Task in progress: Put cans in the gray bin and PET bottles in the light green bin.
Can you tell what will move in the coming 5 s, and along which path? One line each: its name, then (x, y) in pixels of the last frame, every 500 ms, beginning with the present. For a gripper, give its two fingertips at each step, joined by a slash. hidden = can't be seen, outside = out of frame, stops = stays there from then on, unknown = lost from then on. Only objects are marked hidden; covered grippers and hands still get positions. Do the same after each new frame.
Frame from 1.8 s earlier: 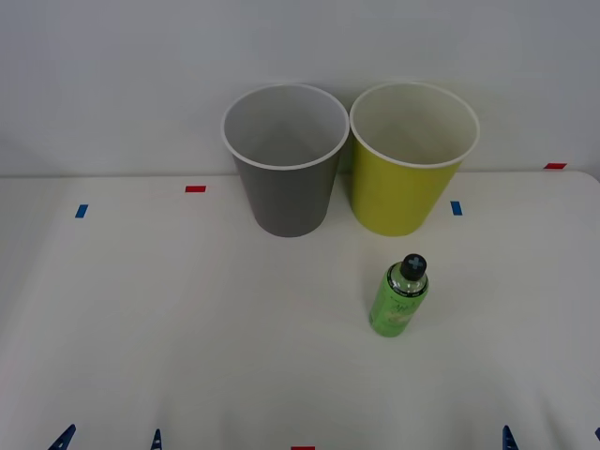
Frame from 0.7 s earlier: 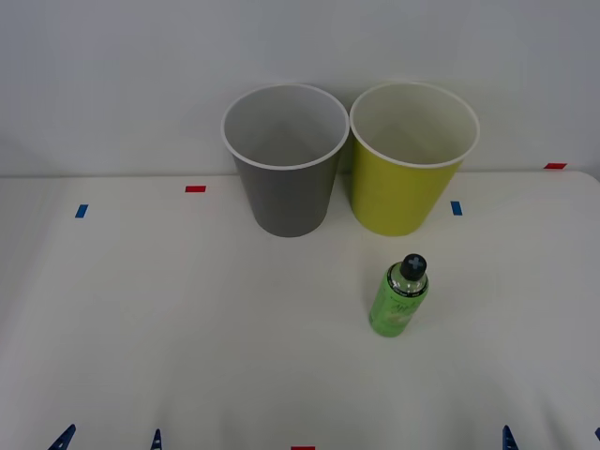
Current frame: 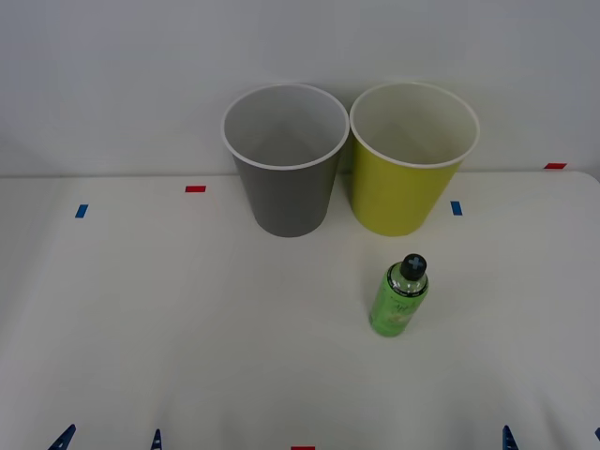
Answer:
robot's right gripper: (511, 430)/(595, 431) (511, 430)/(595, 431) (499, 439)/(584, 436) (447, 422)/(523, 405) (408, 373)/(478, 353) (391, 337)/(457, 319) (380, 308)/(445, 293) (376, 290)/(440, 276) (373, 283)/(434, 269) (395, 275)/(409, 272) (396, 273)/(405, 271)

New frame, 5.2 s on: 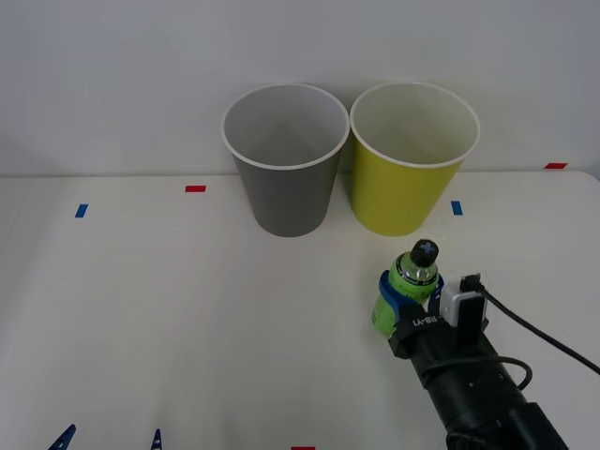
green PET bottle with black cap: (406, 291) (416, 268) (425, 218) (448, 146) (469, 71) (456, 40) (438, 47) (419, 92) (400, 137) (393, 160) (393, 161)
robot's right gripper: (396, 267)/(405, 265) (404, 245)/(413, 243) (406, 203)/(416, 201) (427, 127)/(438, 125) (459, 29)/(472, 27) (444, 2)/(456, 2) (438, 5)/(449, 5) (430, 11)/(440, 11) (391, 15)/(453, 11) (408, 50)/(485, 45) (438, 147)/(517, 140)

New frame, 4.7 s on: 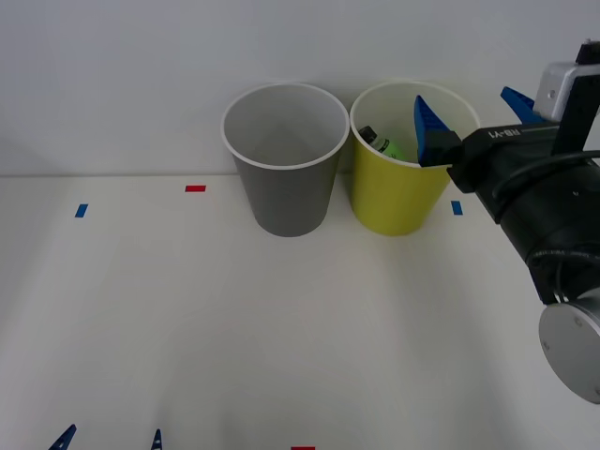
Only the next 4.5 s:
robot's right gripper: (423, 99)/(503, 91) (451, 187)/(529, 183) (456, 228)/(531, 227) (454, 237)/(528, 236) (460, 302)/(529, 297) (473, 354)/(544, 349) (479, 409)/(555, 404) (482, 420)/(558, 419) stops

